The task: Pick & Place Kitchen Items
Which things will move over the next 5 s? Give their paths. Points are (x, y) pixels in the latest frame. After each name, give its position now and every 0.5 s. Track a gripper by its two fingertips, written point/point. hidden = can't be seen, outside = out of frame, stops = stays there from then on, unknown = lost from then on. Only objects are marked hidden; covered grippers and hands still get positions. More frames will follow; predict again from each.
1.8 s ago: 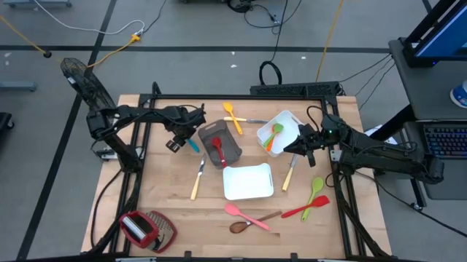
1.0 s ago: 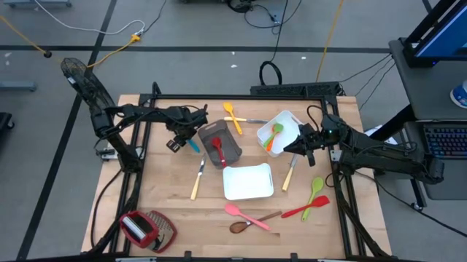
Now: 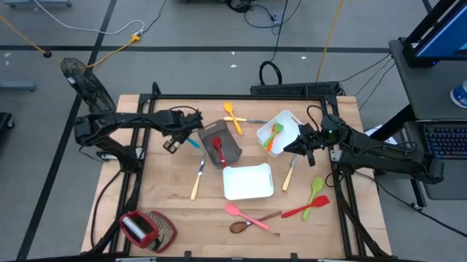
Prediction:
blue spoon: (184, 134) (180, 130) (199, 129) (215, 127) (231, 127) (247, 127) (261, 126) (267, 125) (274, 124) stops
robot's left gripper: (184, 136)/(185, 136) (184, 133)/(185, 132) (204, 132)/(204, 132) (219, 131)/(219, 131) (231, 130)/(231, 130) (246, 130)/(247, 130) (261, 133)/(261, 133) (267, 130)/(267, 130) (272, 129)/(273, 129) stops
robot's right gripper: (284, 149)/(284, 149) (284, 149)/(284, 149) (284, 149)/(284, 149) (283, 124)/(283, 124) (283, 124)/(283, 124) (283, 127)/(283, 127) (289, 127)/(289, 127) (295, 127)/(295, 127) (291, 127)/(291, 127) (283, 122)/(283, 121) (276, 121)/(277, 117)

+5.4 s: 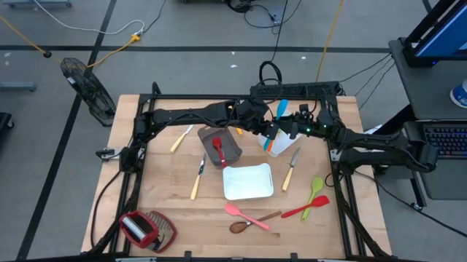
blue spoon: (275, 124) (274, 124) (278, 120) (283, 120) (283, 127) (285, 132) (283, 134) (282, 136) (277, 135) stops
robot's left gripper: (275, 129)/(276, 130) (274, 130)/(275, 130) (273, 124)/(274, 124) (262, 107)/(263, 108) (239, 92)/(241, 92) (241, 93)/(242, 94) (242, 95)/(243, 95) (244, 99)/(246, 100) (244, 99)/(246, 100) (244, 100)/(245, 100) (243, 109)/(244, 111)
robot's right gripper: (272, 120)/(274, 117) (272, 119)/(272, 119) (276, 115)/(276, 115) (281, 116)/(281, 116) (282, 122)/(282, 123) (282, 128)/(282, 128) (277, 134)/(277, 135) (278, 133)/(278, 134) (278, 128)/(278, 132) (281, 121)/(279, 127) (283, 130)/(281, 131)

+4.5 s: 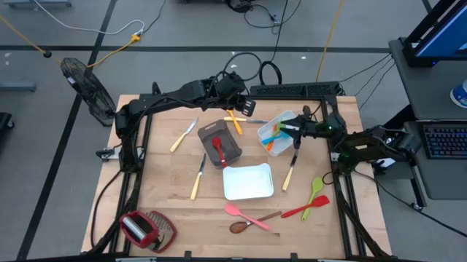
robot's left gripper: (244, 100)/(245, 100) (243, 109)/(244, 111) (240, 126)/(241, 127) (241, 124)/(242, 125) (244, 127)/(245, 128) (238, 111)/(240, 111) (244, 106)/(246, 106) (246, 109)/(247, 109) (244, 112)/(246, 111) (240, 104)/(242, 104) (235, 98)/(241, 101)
robot's right gripper: (281, 121)/(279, 127) (283, 130)/(281, 131) (283, 134)/(283, 134) (286, 139)/(286, 139) (288, 141)/(288, 141) (288, 144)/(288, 144) (288, 138)/(288, 138) (283, 139)/(283, 139) (291, 137)/(291, 137) stops

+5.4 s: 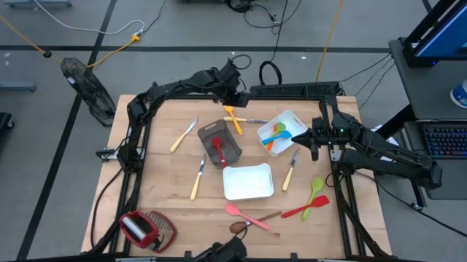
robot's left gripper: (239, 106)/(245, 106) (240, 114)/(246, 114) (229, 110)/(235, 110) stops

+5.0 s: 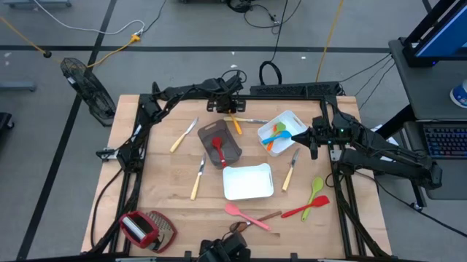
yellow spoon: (233, 118) (233, 118) (233, 118) (230, 117) (228, 117) (229, 117) (233, 118) (237, 119) (243, 121) (252, 124) (261, 127)
robot's left gripper: (229, 112)/(233, 112) (228, 112)/(233, 112) (229, 114)/(234, 114) (229, 115)/(232, 115) (229, 112)/(229, 112) (229, 112)/(229, 112) (232, 110)/(232, 110) (235, 110)/(235, 110) (247, 114)/(248, 114) (261, 100)/(261, 100) (268, 119)/(268, 119)

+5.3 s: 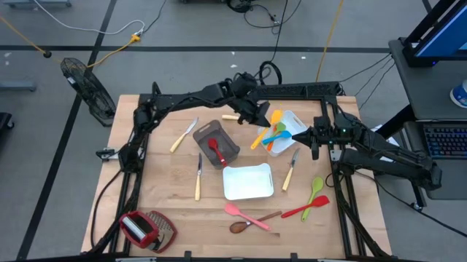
yellow spoon: (267, 129) (270, 131) (274, 133) (274, 132) (274, 131) (274, 130) (274, 131) (274, 131) (276, 132) (279, 135) (280, 126)
robot's left gripper: (269, 126)/(269, 126) (272, 132)/(272, 132) (275, 131)/(275, 131) (276, 130)/(276, 130) (275, 127)/(275, 127) (275, 128)/(275, 128) (276, 130)/(276, 130) (276, 129)/(276, 129) (276, 123)/(278, 122) (272, 106)/(276, 102) (274, 98)/(278, 94)
robot's right gripper: (293, 137)/(293, 137) (292, 135)/(292, 135) (291, 136)/(291, 136) (285, 130)/(285, 130) (280, 137)/(280, 132) (273, 142)/(274, 132) (266, 141)/(267, 130) (266, 137)/(267, 133) (268, 137)/(268, 136) (270, 136)/(270, 135) (269, 128)/(270, 127)

